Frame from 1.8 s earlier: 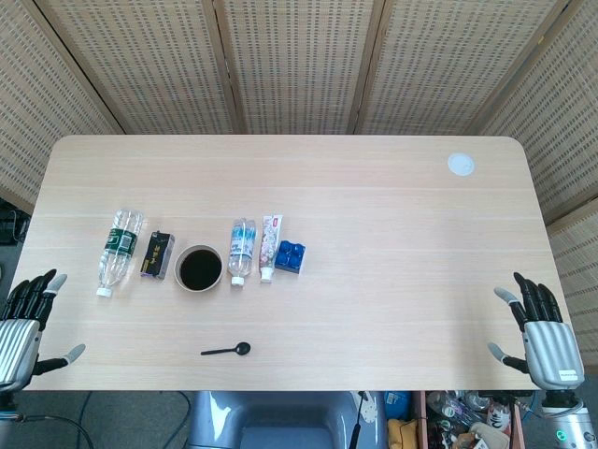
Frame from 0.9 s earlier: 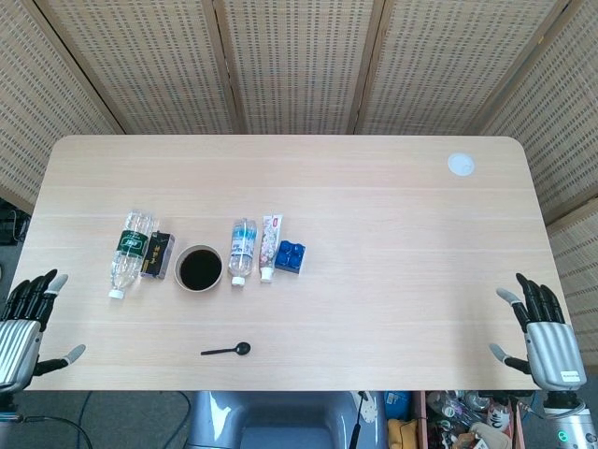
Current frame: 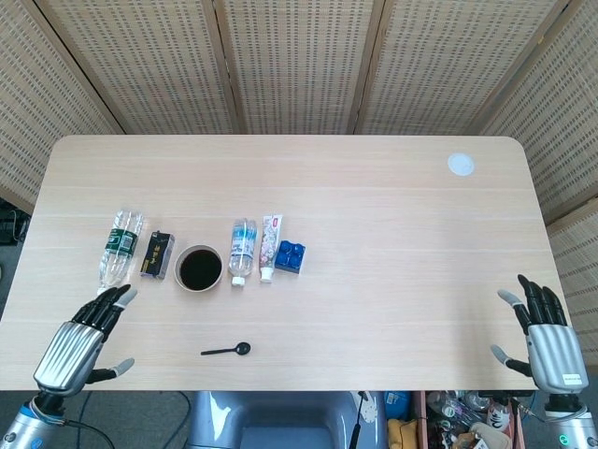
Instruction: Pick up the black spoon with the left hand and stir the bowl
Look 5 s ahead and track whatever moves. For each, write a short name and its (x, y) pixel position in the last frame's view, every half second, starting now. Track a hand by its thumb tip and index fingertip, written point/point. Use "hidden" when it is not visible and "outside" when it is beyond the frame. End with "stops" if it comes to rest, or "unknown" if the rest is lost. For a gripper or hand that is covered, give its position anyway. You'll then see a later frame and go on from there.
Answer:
left hand: (133, 360)/(136, 290) (162, 364)/(174, 323) (180, 356)/(190, 326) (197, 353)/(205, 329) (208, 354)/(216, 333) (212, 355)/(219, 335) (212, 352)/(219, 334) (211, 343)/(218, 325) (210, 344)/(216, 325) (208, 344)/(212, 331) (210, 342)/(214, 330)
right hand: (492, 346)/(498, 292) (494, 349)/(501, 294) (497, 352)/(505, 297) (499, 352)/(508, 297) (504, 353)/(512, 298) (508, 354)/(517, 299) (510, 356)/(520, 301) (512, 357)/(523, 302) (513, 358)/(524, 302) (514, 358)/(526, 303) (518, 359)/(530, 304)

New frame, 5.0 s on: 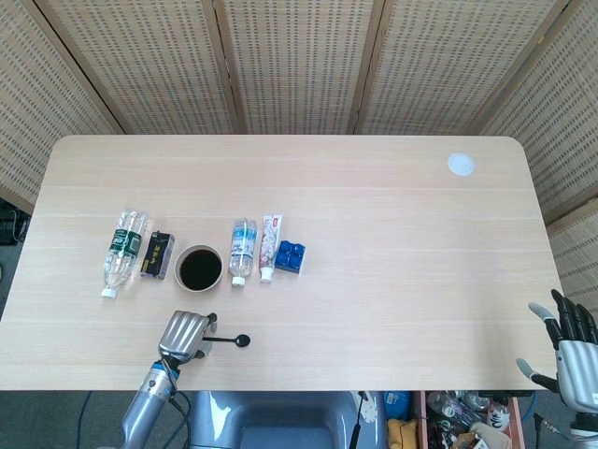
black spoon: (229, 340) (229, 340) (228, 343) (226, 346) (222, 339) (208, 310) (188, 275) (181, 267) (192, 269) (203, 268) (206, 259)
left hand: (210, 342)/(214, 330) (211, 340)/(212, 332) (210, 341)/(211, 334) (209, 341)/(210, 335) (203, 334)/(204, 328) (190, 305)/(192, 298) (174, 268)/(177, 261) (174, 261)/(178, 253) (187, 261)/(192, 254) (199, 259)/(204, 252) (203, 252)/(209, 245)
right hand: (518, 359)/(530, 304) (520, 360)/(533, 305) (521, 361)/(535, 305) (523, 361)/(537, 306) (524, 362)/(538, 306) (521, 360)/(535, 305) (518, 360)/(531, 304) (519, 361)/(532, 305) (522, 362)/(535, 307) (524, 364)/(539, 308) (526, 364)/(541, 309)

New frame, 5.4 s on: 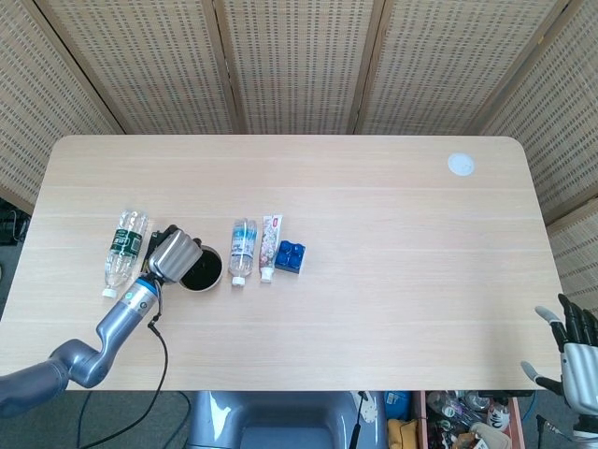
black spoon: (194, 262) (202, 265) (201, 263) (200, 269) (205, 263) (208, 264) (209, 268) (199, 265) (200, 268) (204, 260) (197, 267)
left hand: (192, 255)/(197, 249) (199, 258)/(204, 252) (197, 256)/(203, 250) (195, 261)/(201, 255) (202, 255)/(209, 249) (205, 258)/(212, 251) (206, 263)/(213, 256) (195, 259)/(201, 252) (196, 261)/(202, 255) (200, 254)/(206, 247) (191, 262)/(197, 255)

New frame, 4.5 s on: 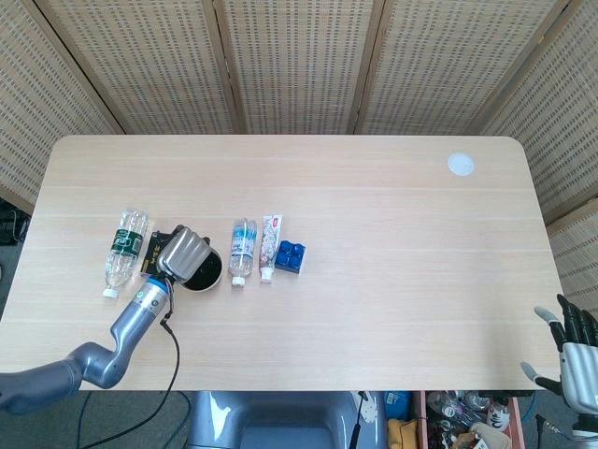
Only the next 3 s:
black spoon: (204, 260) (197, 267) (193, 269) (190, 268) (187, 268) stops
left hand: (200, 254)/(206, 247) (191, 262)/(197, 255) (186, 264)/(191, 258) (179, 264)/(184, 256) (168, 269)/(178, 250) (132, 281)/(135, 237) (93, 312)/(74, 253)
right hand: (521, 363)/(535, 308) (521, 362)/(534, 308) (519, 361)/(532, 307) (519, 361)/(532, 306) (519, 361)/(532, 306) (517, 360)/(529, 304) (510, 358)/(520, 303)

